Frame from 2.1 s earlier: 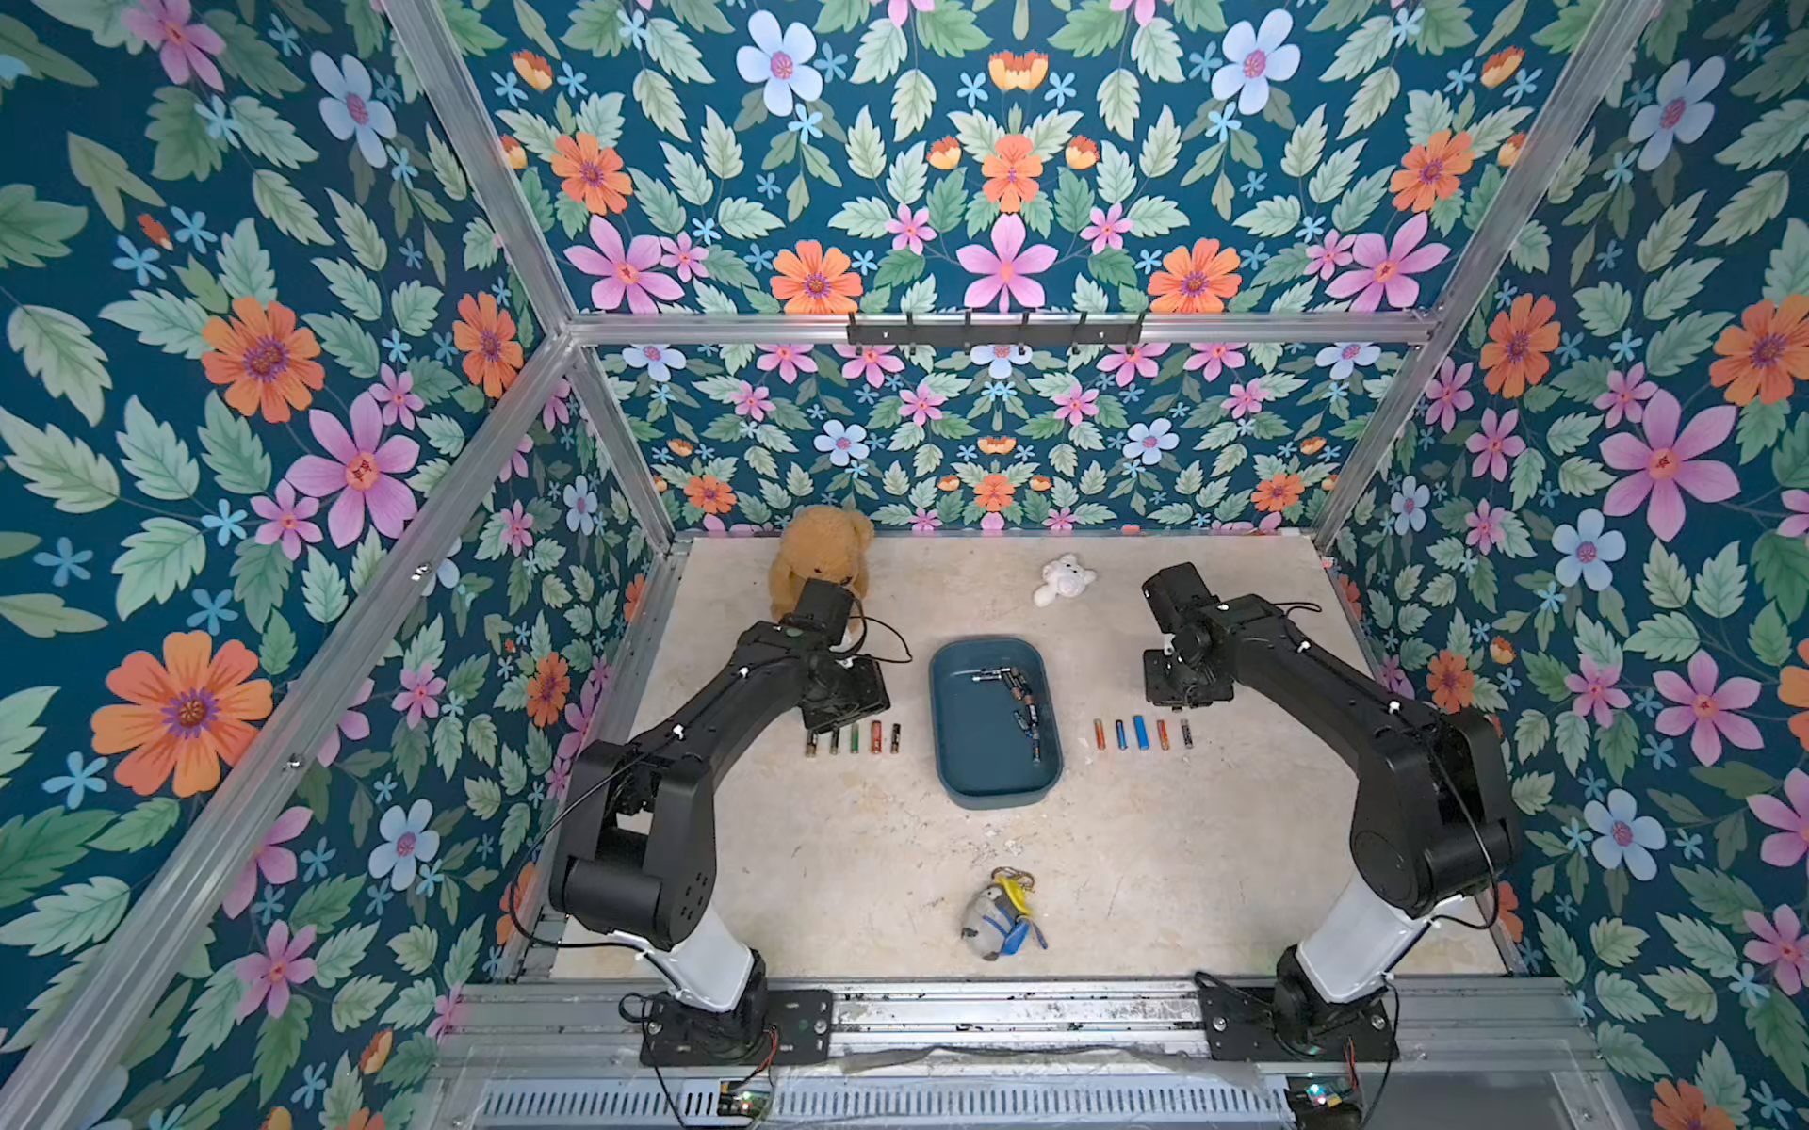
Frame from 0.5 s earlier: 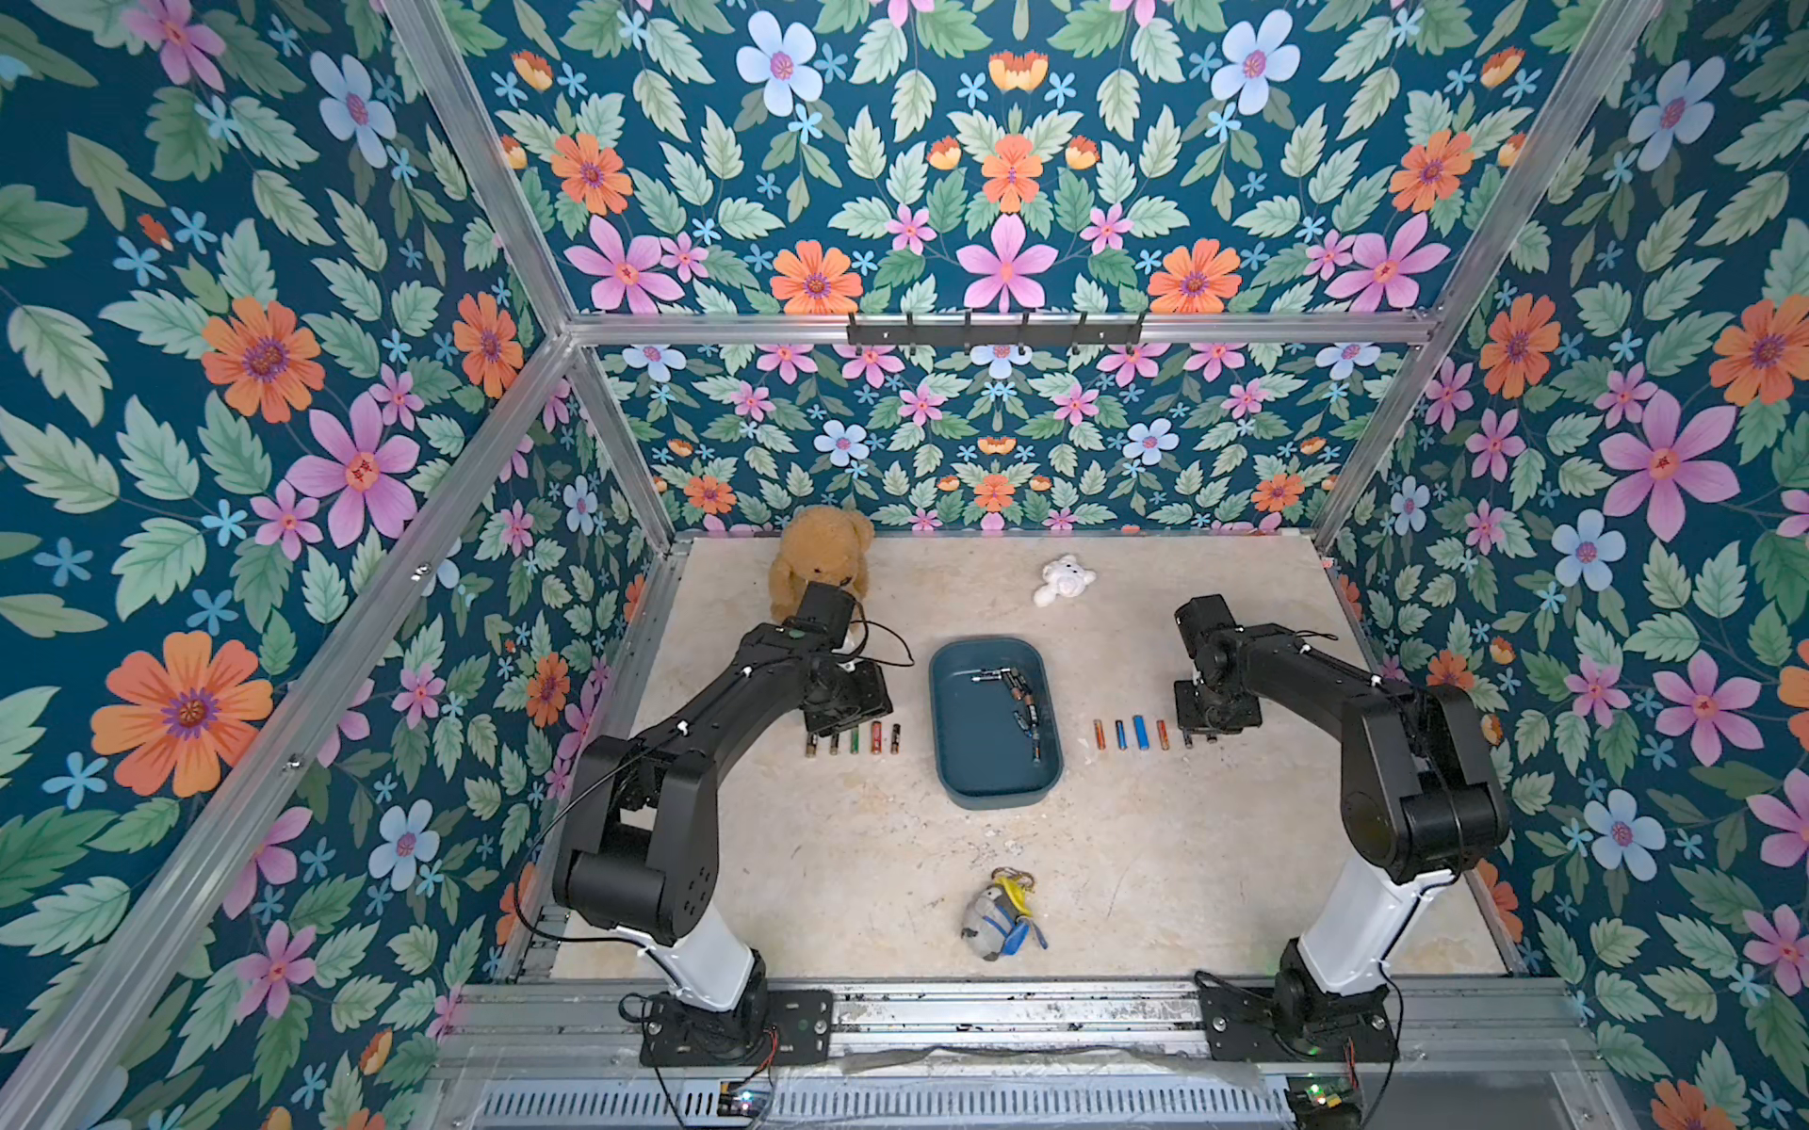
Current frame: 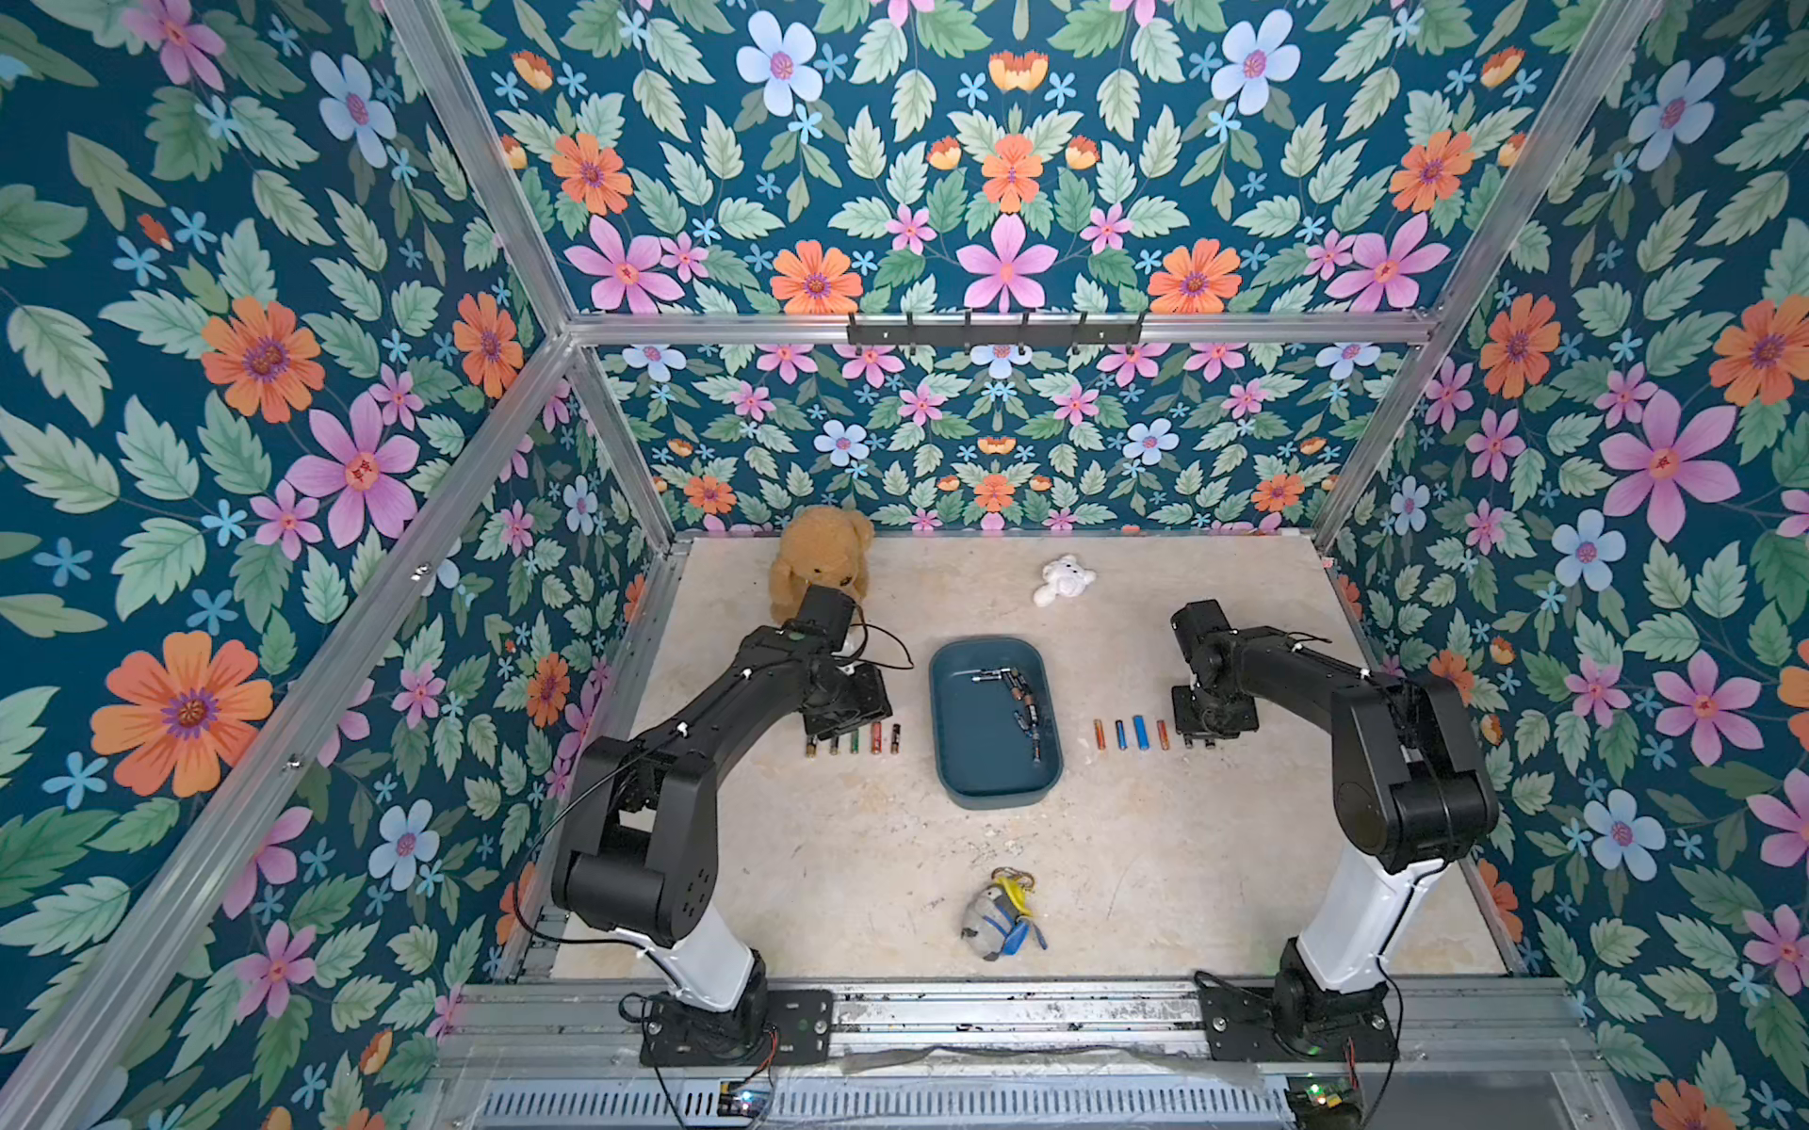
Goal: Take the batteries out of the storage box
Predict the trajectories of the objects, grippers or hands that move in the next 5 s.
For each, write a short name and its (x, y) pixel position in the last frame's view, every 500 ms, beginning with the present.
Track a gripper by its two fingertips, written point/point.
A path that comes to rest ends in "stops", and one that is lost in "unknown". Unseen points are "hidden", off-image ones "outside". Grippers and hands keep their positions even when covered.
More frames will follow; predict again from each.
left gripper: (837, 726)/(854, 723) (837, 726)/(854, 723) (864, 715)/(881, 713) (891, 703)/(908, 702) (919, 692)/(936, 692) (975, 706)/(992, 708) (1003, 714)/(1020, 716) (1010, 715)/(1027, 718) stops
right gripper: (1201, 732)/(1213, 732) (1201, 732)/(1215, 732) (1202, 725)/(1217, 725) (1203, 718)/(1219, 718) (1204, 712)/(1221, 712) (1206, 698)/(1223, 698) stops

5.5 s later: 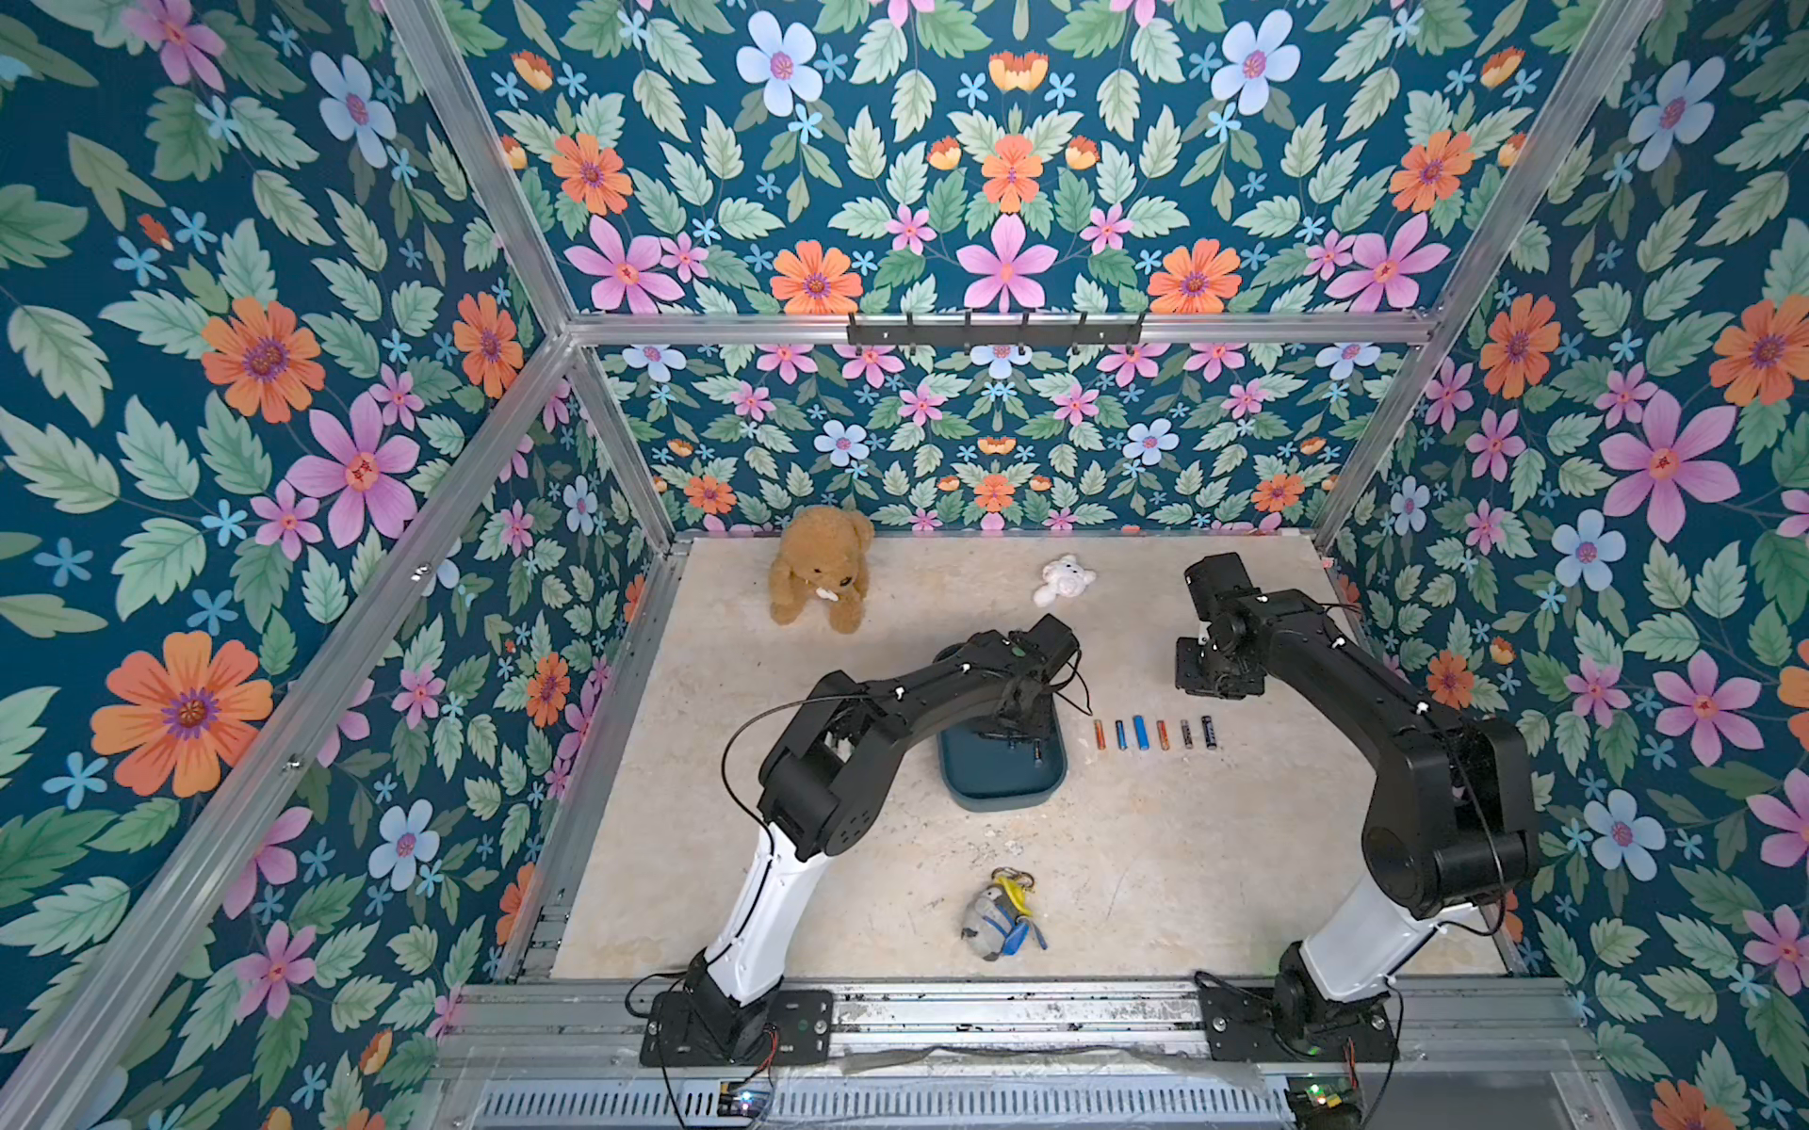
left gripper: (1023, 720)/(1032, 723) (1002, 710)/(1011, 712) (933, 696)/(941, 696) (825, 696)/(833, 696) (773, 720)/(781, 720) (766, 727)/(774, 727) (767, 722)/(776, 722) stops

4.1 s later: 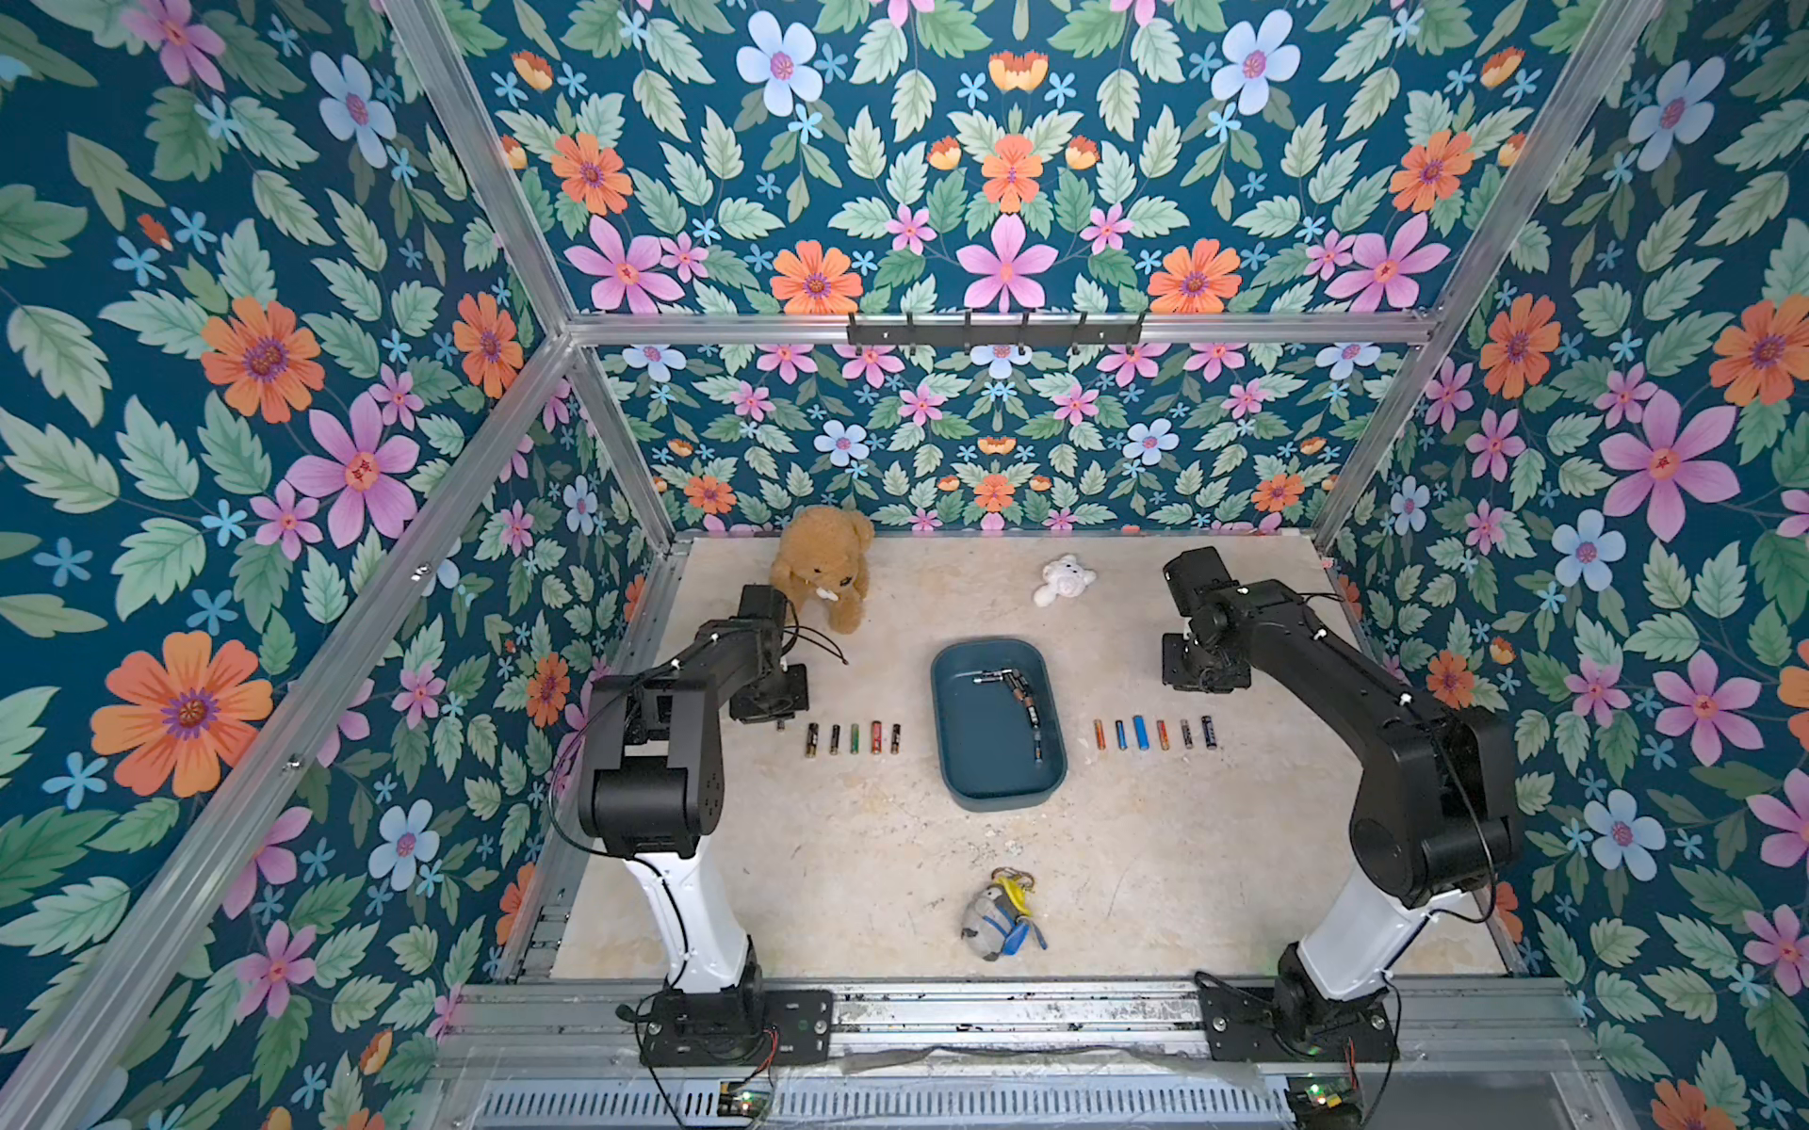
right gripper: (1190, 686)/(1207, 686) (1189, 685)/(1206, 685) (1188, 684)/(1205, 684) (1187, 684)/(1204, 684) (1186, 685)/(1203, 685) (1182, 684)/(1199, 684) (1145, 676)/(1162, 676) (1080, 678)/(1097, 678) (1039, 698)/(1056, 696) (1016, 711)/(1032, 708) (1021, 718)/(1035, 715)

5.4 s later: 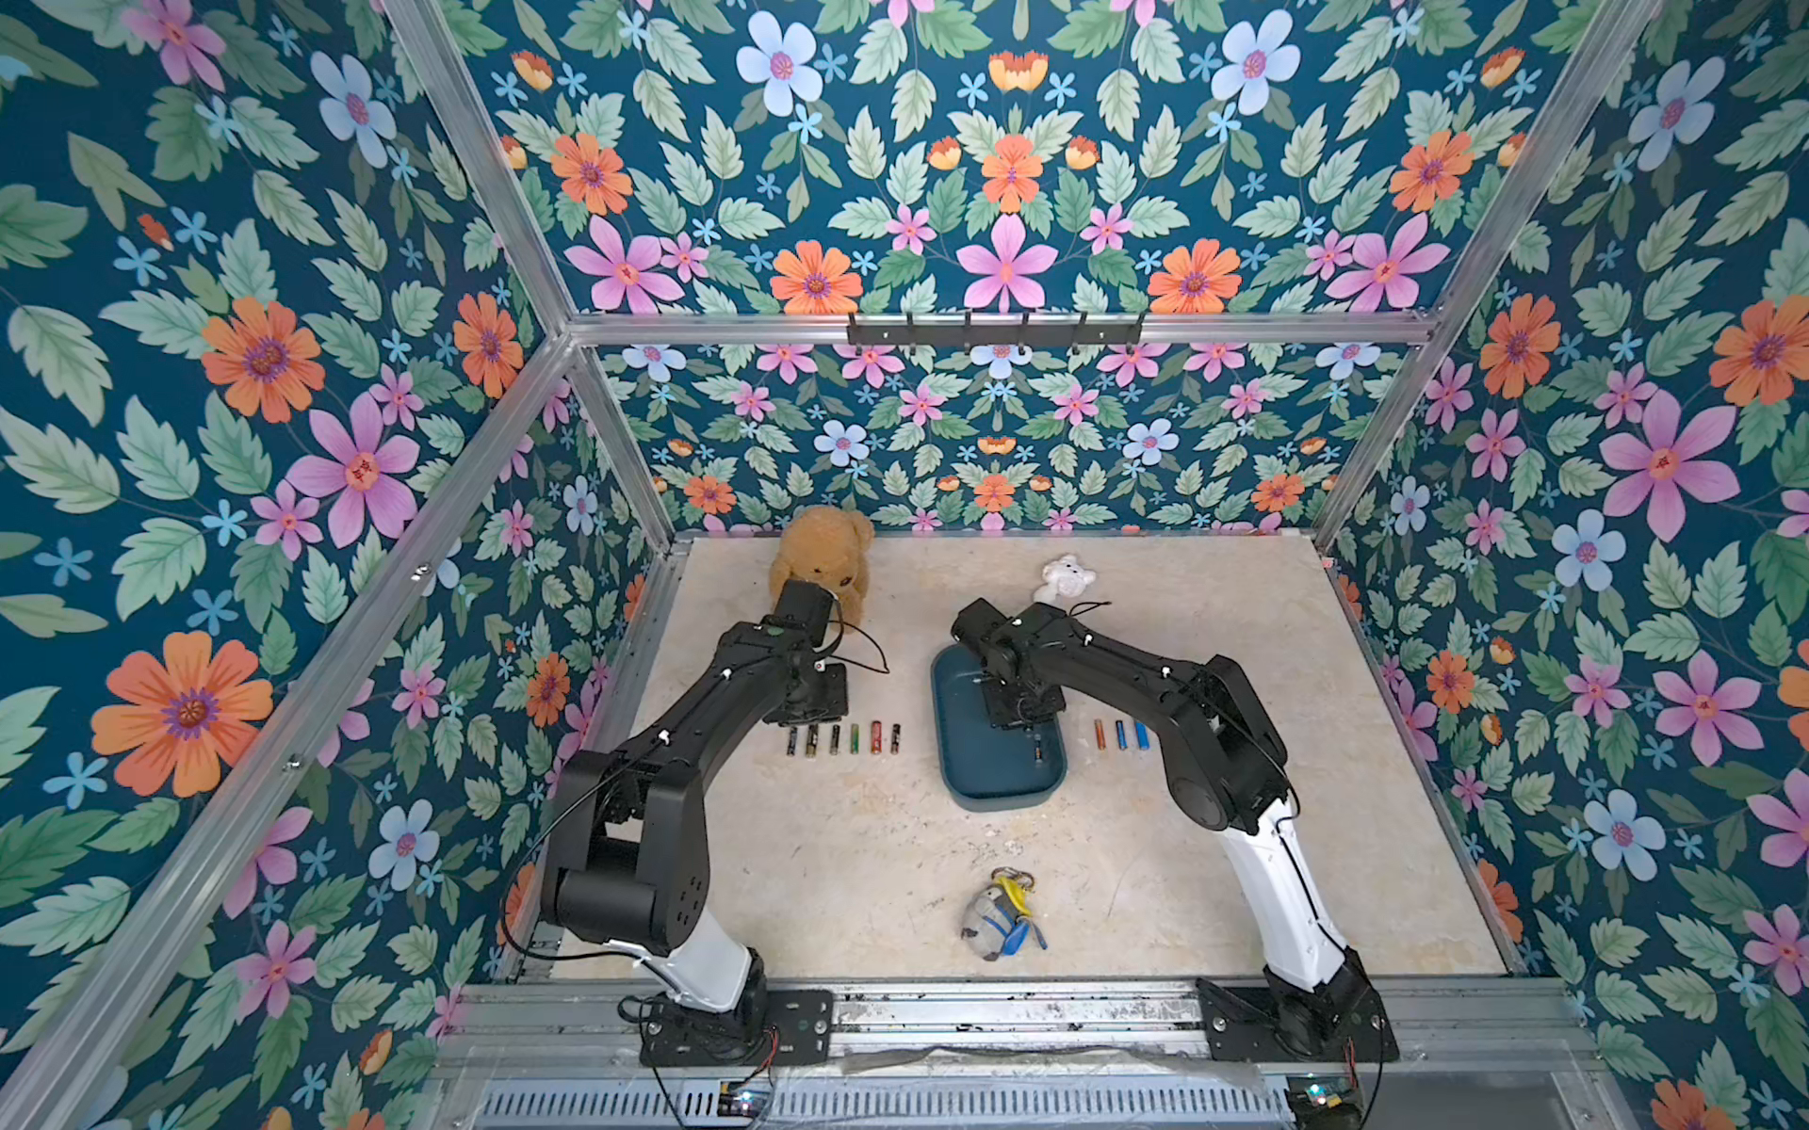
left gripper: (803, 718)/(820, 718) (806, 718)/(823, 718) (804, 718)/(821, 718) (802, 718)/(819, 718) (802, 721)/(819, 721) (807, 727)/(824, 727) (811, 729)/(828, 729) (811, 732)/(828, 732) (811, 732)/(828, 732) (826, 725)/(844, 725) (881, 716)/(898, 717)
right gripper: (1023, 718)/(1035, 715) (1020, 701)/(1032, 698) (1037, 689)/(1049, 688) (1079, 705)/(1091, 705) (1122, 750)/(1133, 750) (1127, 787)/(1138, 787) (1117, 799)/(1128, 799) (1111, 802)/(1122, 802) (1108, 802)/(1125, 802) (1109, 798)/(1126, 798) (1114, 783)/(1131, 783)

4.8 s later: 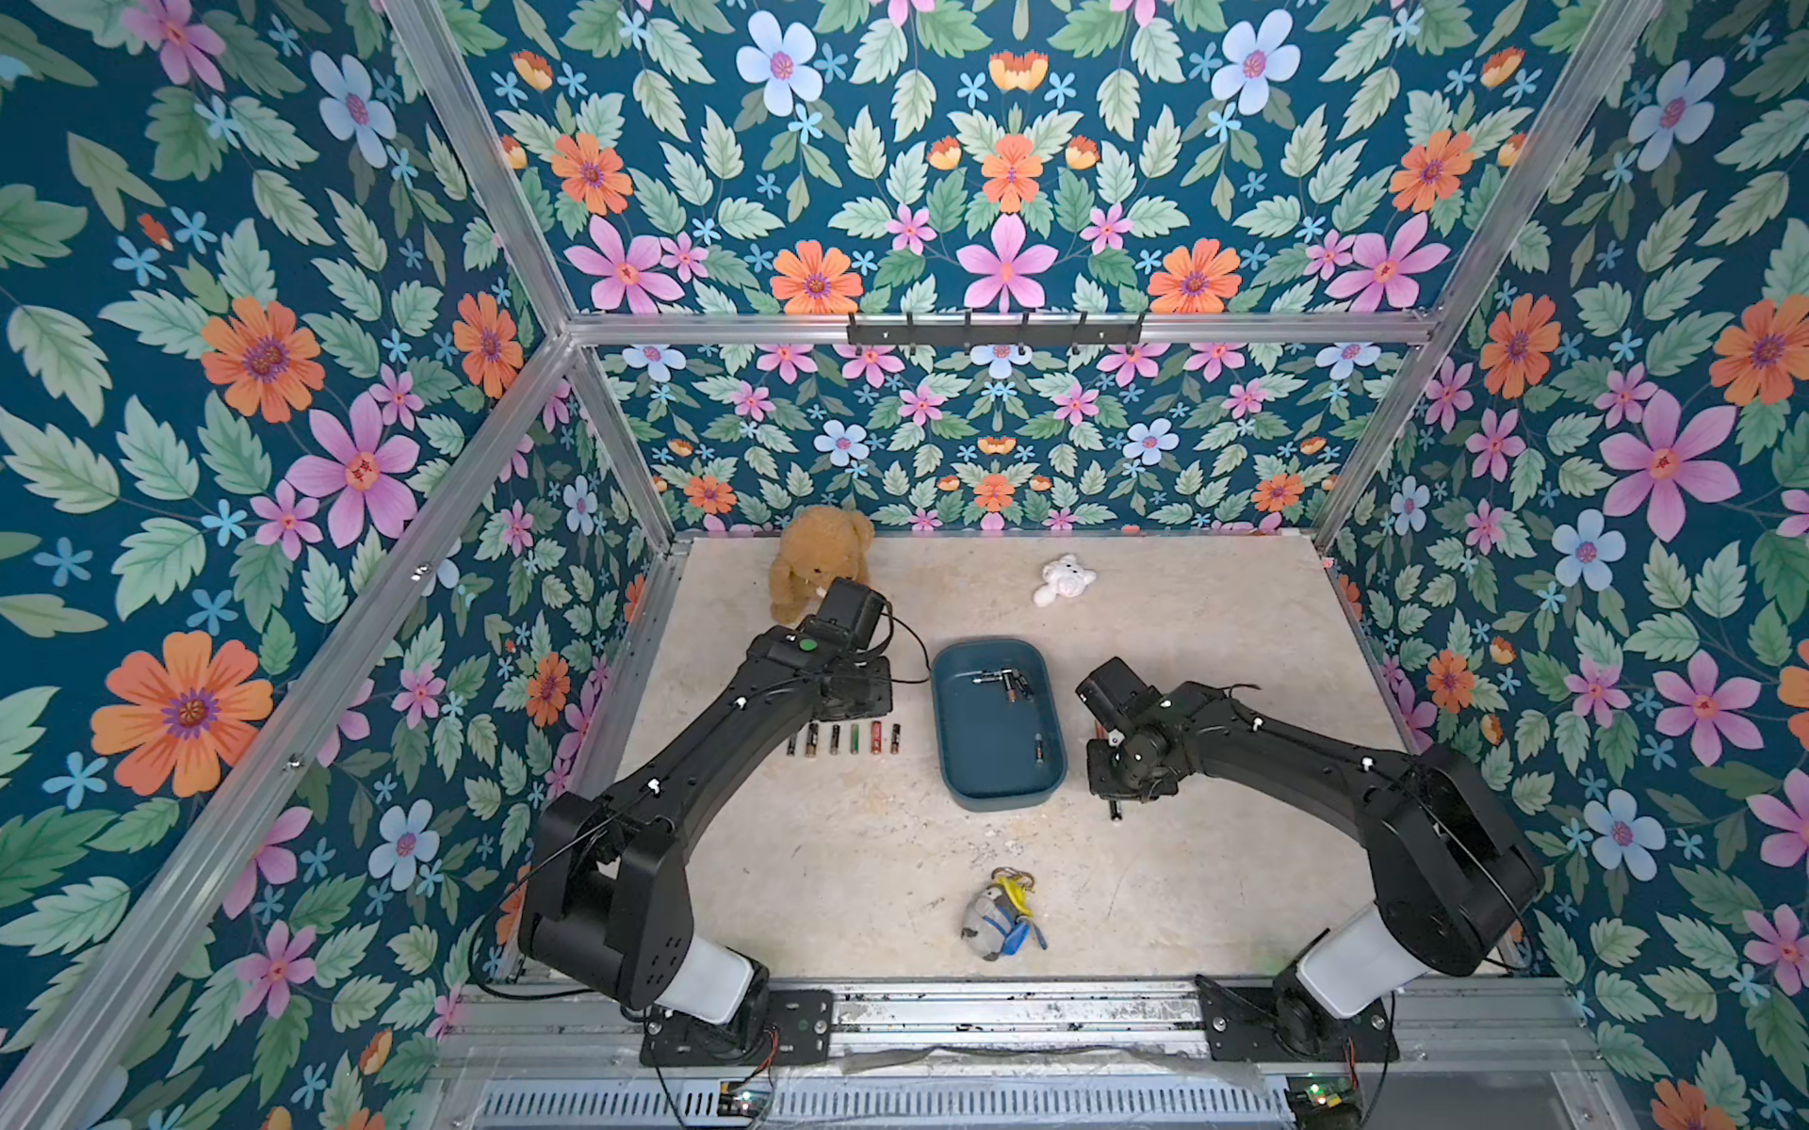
left gripper: (845, 715)/(862, 715) (936, 718)/(953, 720) (967, 732)/(984, 734) (998, 746)/(1015, 749) (1010, 746)/(1027, 749) (1021, 746)/(1038, 749) (1023, 746)/(1039, 749) (1022, 746)/(1035, 749) (1021, 746)/(1031, 749) (1018, 743)/(1026, 746) (1006, 732)/(1015, 734)
right gripper: (1111, 791)/(1128, 791) (1119, 771)/(1136, 771) (1125, 766)/(1142, 766) (1131, 760)/(1148, 760) stops

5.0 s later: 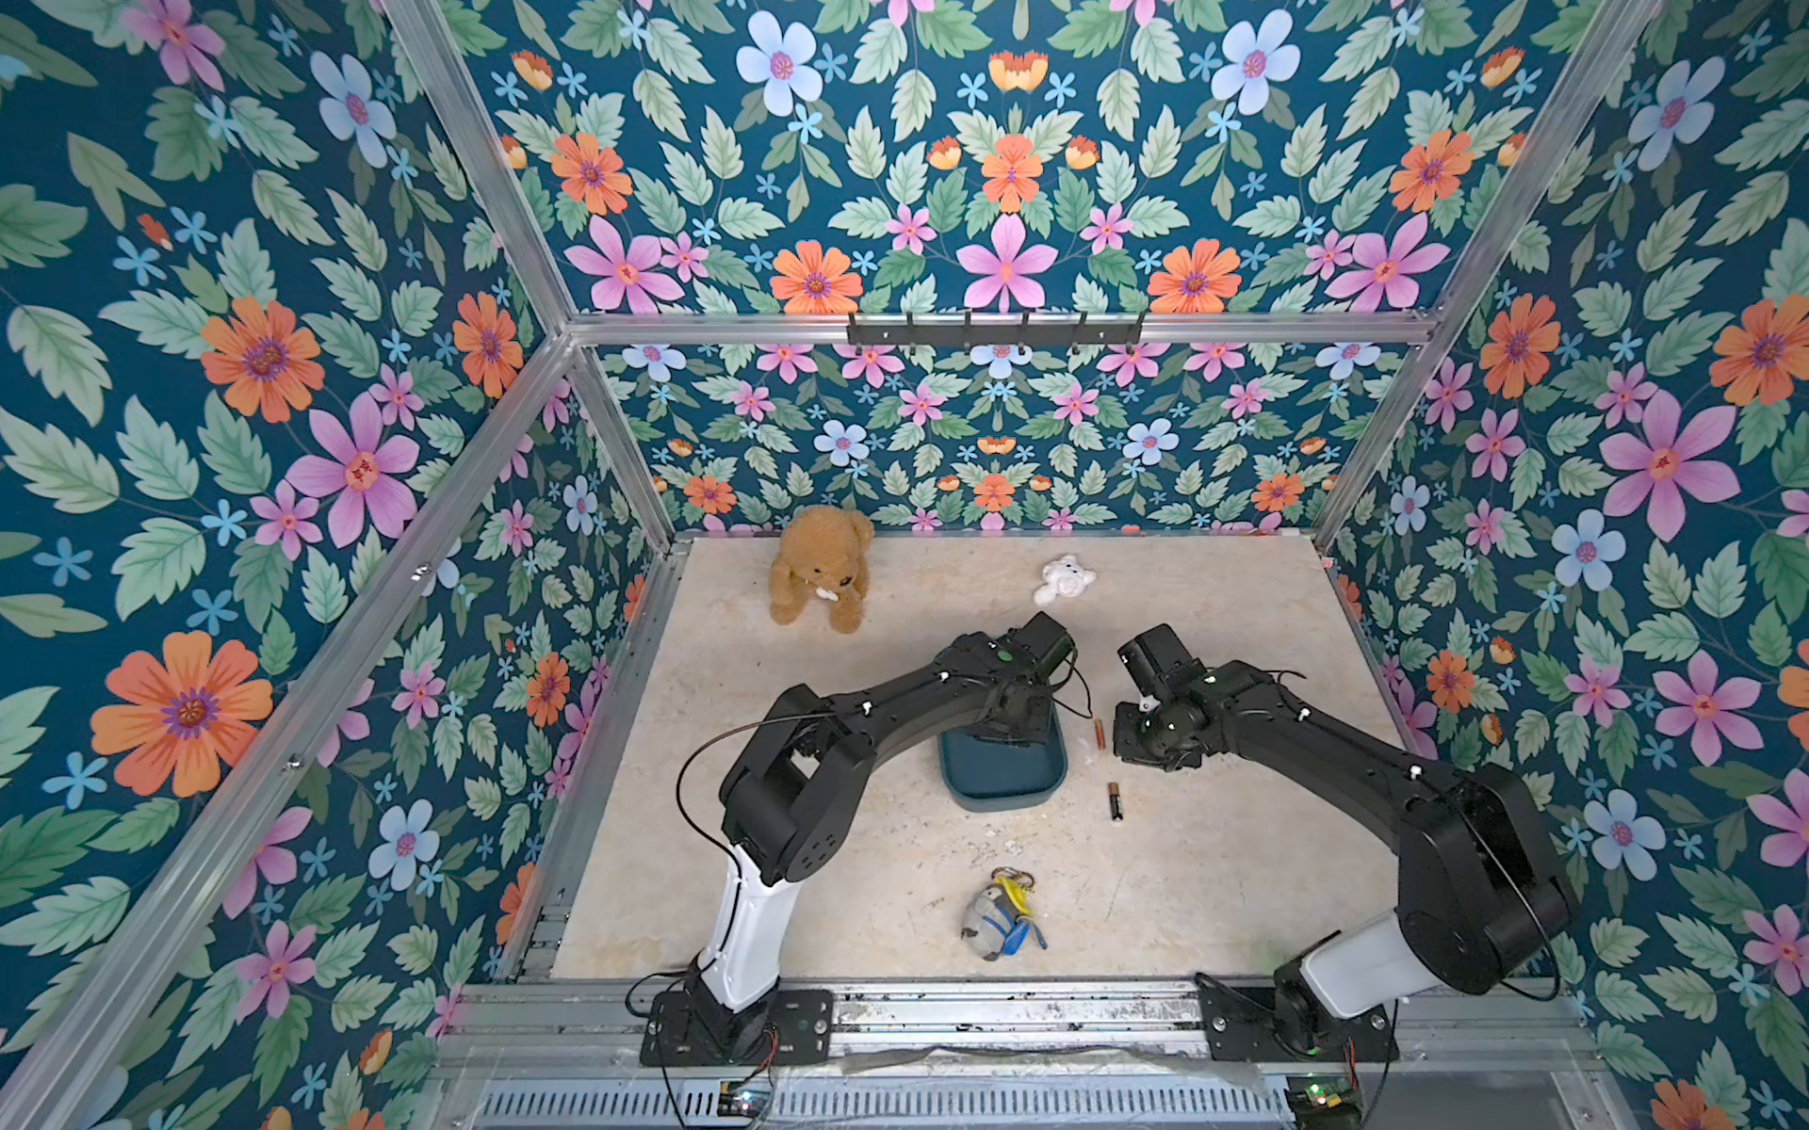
left gripper: (1006, 732)/(1015, 734) (940, 729)/(949, 730) (887, 733)/(895, 733) (884, 767)/(892, 767) (884, 789)/(893, 789) (889, 791)/(898, 791) (888, 785)/(900, 785) (885, 777)/(902, 777) (882, 768)/(899, 768) (868, 774)/(885, 774) (865, 780)/(882, 780)
right gripper: (1142, 763)/(1159, 763) (1137, 758)/(1154, 758) (1134, 754)/(1150, 754) (1134, 752)/(1150, 752) (1134, 752)/(1150, 752) (1134, 754)/(1150, 754) (1126, 740)/(1143, 740) (1117, 723)/(1134, 723) (1080, 695)/(1097, 695) (1026, 681)/(1043, 678) (1017, 687)/(1034, 684)

